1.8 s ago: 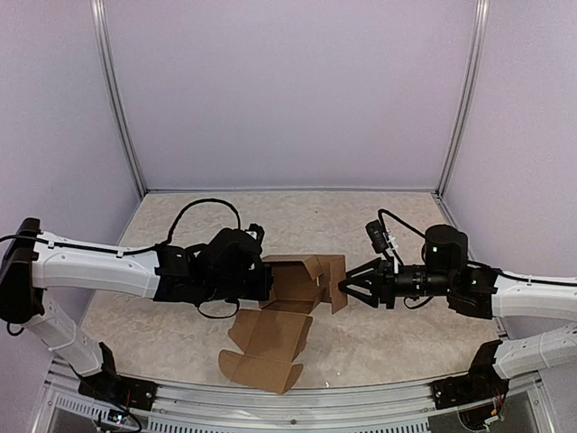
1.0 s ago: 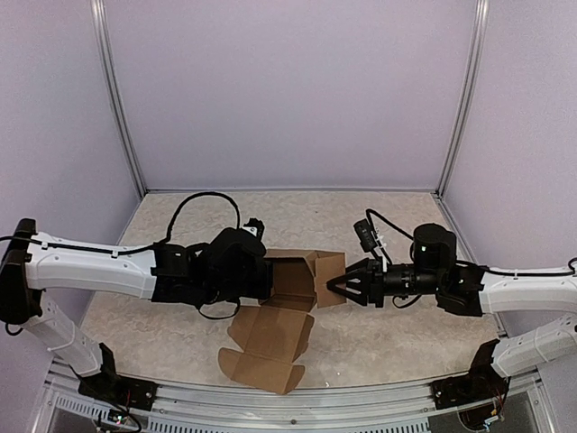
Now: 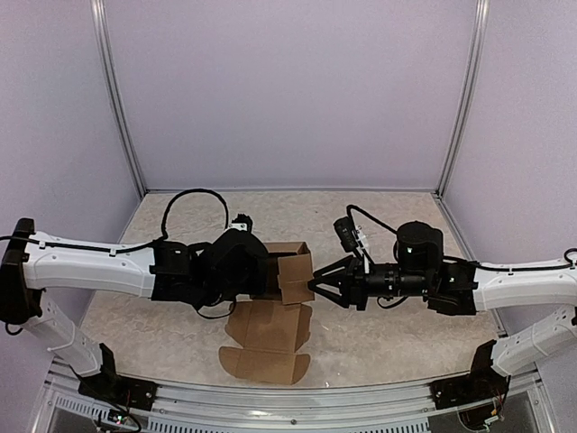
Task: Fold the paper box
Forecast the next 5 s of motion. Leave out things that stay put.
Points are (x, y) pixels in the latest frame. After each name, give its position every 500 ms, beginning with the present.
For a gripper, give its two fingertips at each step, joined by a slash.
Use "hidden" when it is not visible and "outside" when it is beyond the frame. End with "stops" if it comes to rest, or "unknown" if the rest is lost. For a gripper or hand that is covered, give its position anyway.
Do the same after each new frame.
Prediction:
brown cardboard box: (270, 307) (271, 304) (272, 301) (274, 298) (277, 296) (280, 294) (283, 291) (289, 304) (295, 317) (296, 326) (298, 329)
robot's left gripper: (256, 268)/(257, 268) (252, 265)/(253, 265) (250, 264)/(251, 264) (247, 262)/(248, 262) (243, 259)/(244, 259) (238, 263)/(259, 260) (225, 267)/(265, 264) (203, 262)/(241, 266) (222, 257)/(240, 261) (255, 264)/(261, 266) (268, 281)/(272, 282)
robot's right gripper: (309, 286)/(314, 277) (292, 285)/(301, 275) (286, 276)/(301, 266) (284, 263)/(296, 257) (289, 254)/(290, 254) (286, 253)/(286, 252) (290, 246)/(291, 245) (304, 268)/(305, 268) (287, 278)/(287, 278) (280, 293)/(280, 293) (281, 299)/(281, 298)

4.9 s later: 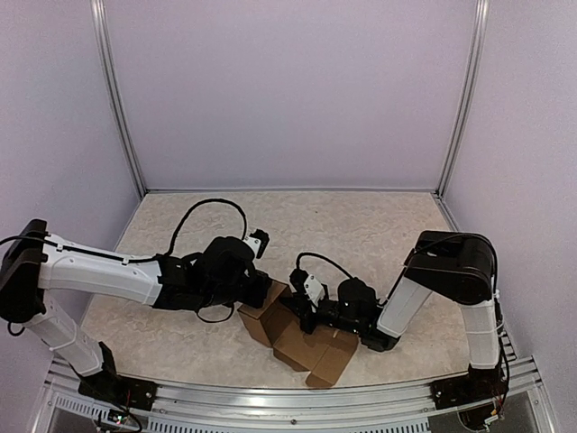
robot's left gripper: (267, 281)/(270, 283) (279, 285)/(283, 286) (280, 284)/(283, 285) (280, 284)/(284, 285) (276, 282)/(286, 285) (242, 267)/(256, 267) (262, 297)/(269, 296) (267, 299)/(273, 298) (266, 299)/(274, 297) (245, 293)/(261, 291) (213, 279)/(233, 279)

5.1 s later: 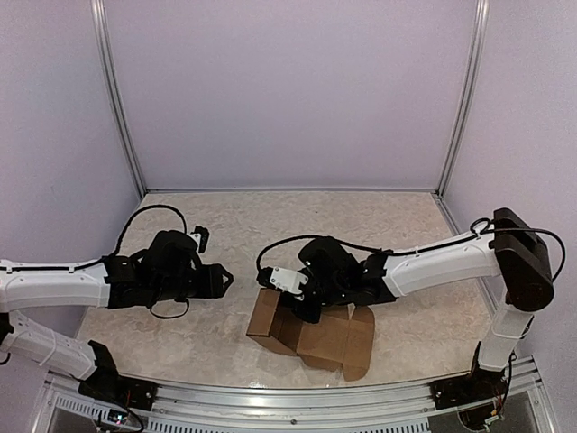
brown cardboard box: (306, 327) (343, 327) (347, 327) (348, 328) (348, 328) (348, 328) (341, 317) (333, 303) (324, 290) (317, 299) (310, 304)
robot's left gripper: (211, 279)/(232, 279) (210, 285)/(232, 288) (215, 289)/(237, 294) (219, 285)/(245, 291) (228, 276)/(256, 285) (234, 275)/(261, 285) (234, 278)/(262, 289) (220, 274)/(249, 284) (199, 270)/(229, 278) (205, 272)/(235, 284) (236, 276)/(262, 305)
robot's right gripper: (282, 302)/(282, 302) (315, 318)/(315, 318) (331, 327)/(329, 314) (324, 305)/(323, 283) (359, 261)/(374, 235) (377, 274)/(397, 264) (376, 294)/(387, 291) (369, 281)/(369, 281) (339, 253)/(339, 253) (318, 263)/(318, 263) (309, 272)/(309, 272)

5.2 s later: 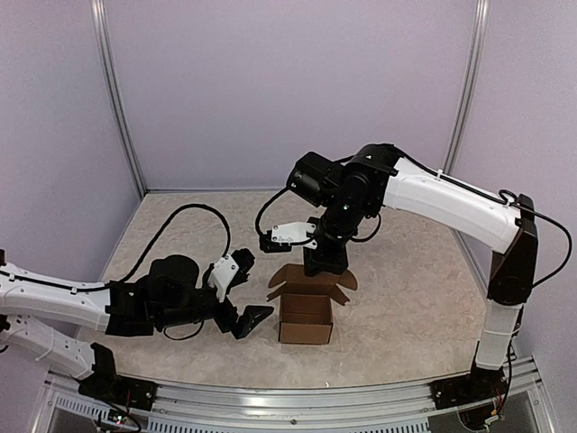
brown cardboard box: (308, 305) (308, 306) (307, 306) (307, 308) (307, 309) (305, 309) (304, 308) (302, 306) (299, 300) (295, 294) (297, 290)
robot's left gripper: (247, 278)/(272, 310) (259, 281)/(276, 305) (270, 289)/(278, 301) (273, 293)/(275, 295) (275, 292)/(275, 293) (271, 292)/(271, 293) (270, 293)/(270, 293) (269, 291)/(269, 292) (268, 289)/(268, 289) (268, 278)/(268, 278) (270, 282)/(270, 282)
robot's right gripper: (308, 275)/(308, 275) (308, 275)/(308, 275) (307, 277)/(307, 277) (307, 274)/(307, 274) (311, 274)/(313, 254) (353, 280)/(363, 252) (345, 296)/(358, 278) (333, 293)/(338, 286) (334, 289)/(334, 289) (324, 286)/(324, 286) (316, 273)/(316, 273)

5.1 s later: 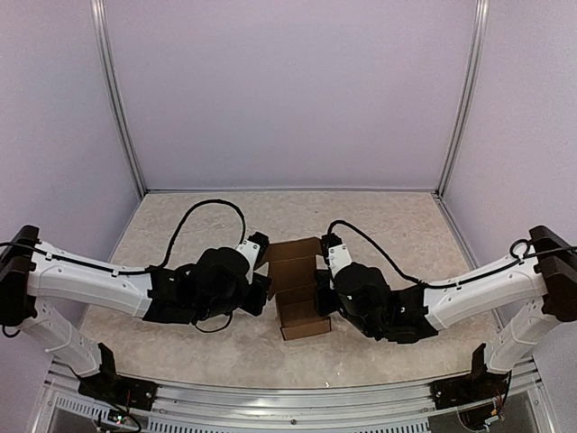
brown cardboard box: (298, 289) (300, 291) (300, 293) (302, 295) (304, 298) (305, 299) (308, 300) (311, 300) (319, 303) (327, 307) (330, 306)
robot's left gripper: (270, 282)/(270, 282) (272, 280)/(273, 280) (277, 281)/(277, 281) (281, 288)/(281, 288) (281, 291)/(281, 291) (284, 292)/(284, 292) (287, 292)/(287, 292) (287, 292)/(288, 292) (298, 290)/(298, 290) (306, 295)/(306, 295) (310, 295)/(310, 295)
robot's right gripper: (314, 274)/(314, 274) (316, 278)/(316, 278) (319, 282)/(319, 282) (322, 286)/(322, 286) (322, 287)/(323, 287) (311, 290)/(331, 284) (332, 281)/(360, 272) (339, 261)/(362, 244) (324, 241)/(341, 232) (324, 250)/(332, 248) (333, 272)/(333, 272)

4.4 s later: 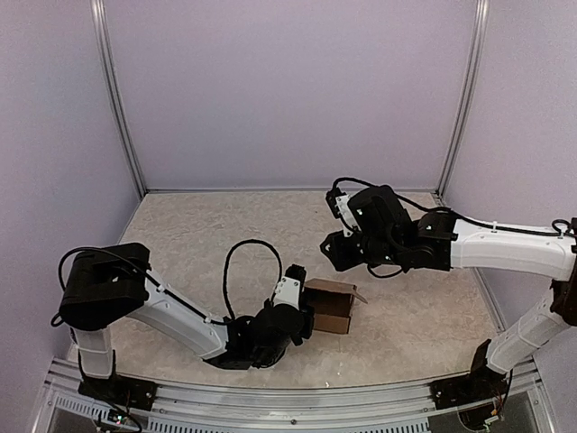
brown cardboard box: (326, 307) (329, 306) (335, 307) (333, 316) (327, 324) (325, 327) (325, 327) (325, 327) (325, 327) (322, 326) (314, 323)
robot's left gripper: (306, 295)/(306, 295) (309, 295)/(309, 295) (300, 298)/(317, 303) (283, 310)/(311, 325) (268, 305)/(296, 323) (272, 301)/(297, 321) (268, 283)/(292, 300) (281, 288)/(302, 300) (297, 307)/(314, 313) (300, 311)/(311, 313) (286, 315)/(296, 316)
robot's right gripper: (323, 247)/(332, 244) (333, 269)/(333, 269) (335, 282)/(335, 282) (341, 294)/(341, 294) (337, 298)/(337, 298) (336, 299)/(336, 299) (339, 288)/(357, 284) (353, 310)/(381, 306) (351, 318)/(371, 321) (339, 320)/(351, 324) (332, 310)/(335, 311)

